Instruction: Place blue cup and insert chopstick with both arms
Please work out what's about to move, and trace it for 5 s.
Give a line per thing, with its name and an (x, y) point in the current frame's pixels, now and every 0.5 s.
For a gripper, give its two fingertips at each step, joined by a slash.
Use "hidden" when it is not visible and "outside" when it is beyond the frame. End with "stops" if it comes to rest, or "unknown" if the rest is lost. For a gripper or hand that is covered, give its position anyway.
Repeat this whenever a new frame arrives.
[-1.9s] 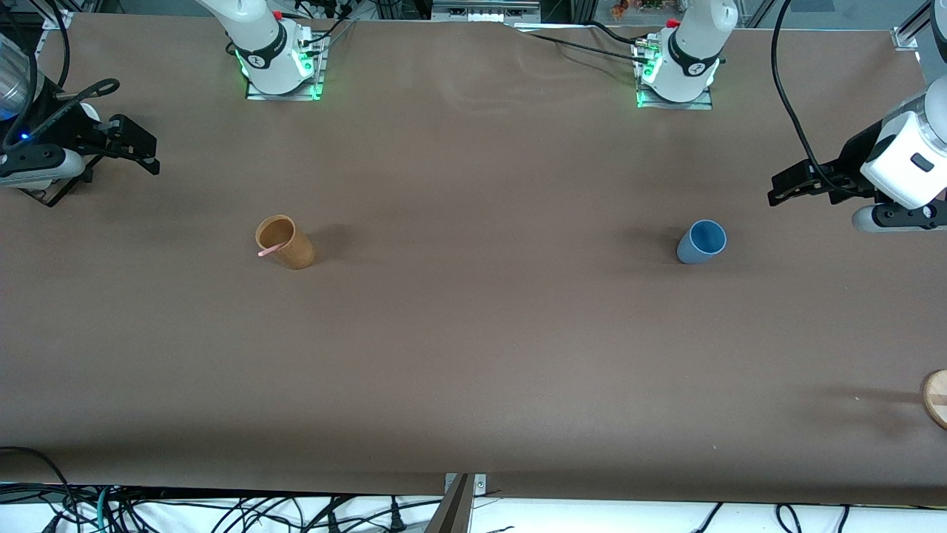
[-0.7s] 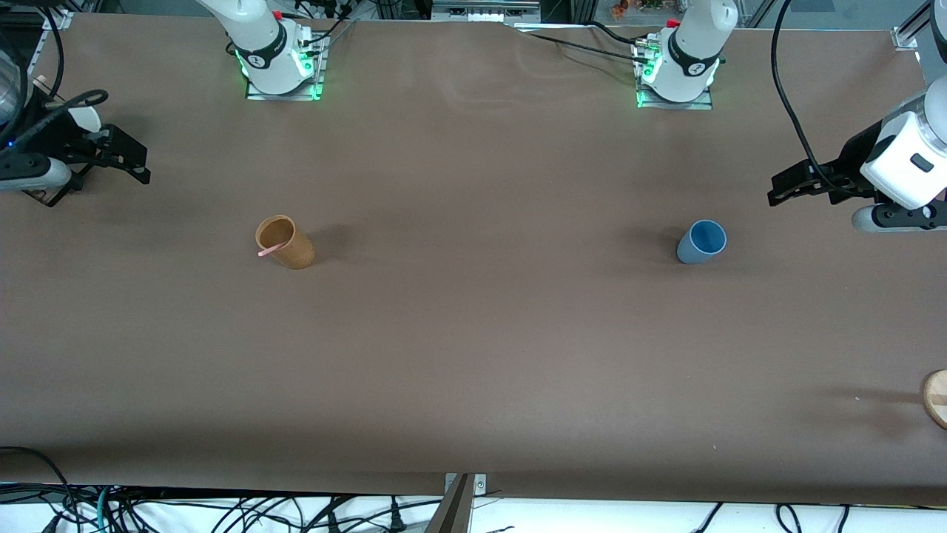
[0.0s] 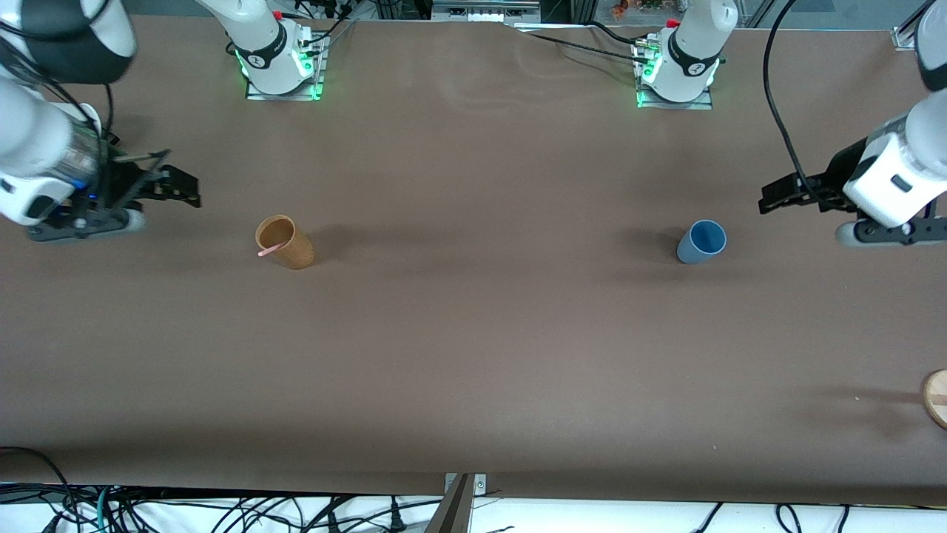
blue cup: (701, 241) (701, 241) (701, 241) (701, 241) (701, 241) (701, 241) (685, 244) (606, 251) hidden hidden hidden
pink chopstick: (271, 250) (271, 250) (271, 250) (271, 250) (271, 250) (271, 250) (260, 243) (232, 226) (227, 227) (246, 230) (260, 234)
robot's left gripper: (762, 207)/(817, 205) (735, 241)/(784, 238) (723, 269)/(768, 273) (719, 244)/(760, 250) (710, 241)/(750, 246) (711, 243)/(727, 244) (709, 246)/(711, 246) (623, 254)/(626, 255) (497, 242)/(499, 242) (480, 247)/(482, 247) (468, 255)/(490, 255)
robot's right gripper: (144, 211)/(198, 203) (200, 242)/(247, 233) (238, 256)/(280, 247) (248, 261)/(284, 253) (263, 257)/(276, 254) (268, 257)/(272, 256) (256, 258)/(260, 258) (221, 236)/(226, 235) (213, 235)/(218, 234) (244, 239)/(249, 238) (261, 238)/(266, 237)

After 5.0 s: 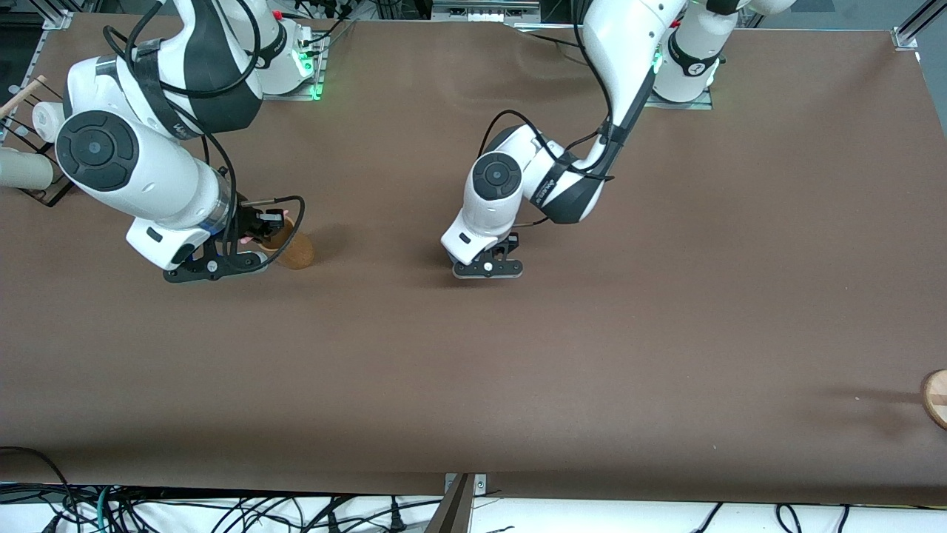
pink chopstick: (260, 234) hidden hidden hidden hidden (456, 258) stops
robot's left gripper: (469, 254)/(488, 254) (525, 255)/(573, 255) (684, 272)/(733, 259) (776, 248)/(822, 228) (789, 228)/(848, 231) (785, 206)/(844, 211) stops
robot's right gripper: (261, 238)/(266, 237) (326, 247)/(330, 247) (429, 241)/(434, 241) (444, 245)/(448, 246) (441, 250)/(460, 253) (399, 245)/(445, 254) (263, 236)/(316, 235) (136, 193)/(192, 188) (92, 190)/(150, 182) (89, 205)/(148, 198) (87, 205)/(147, 197)

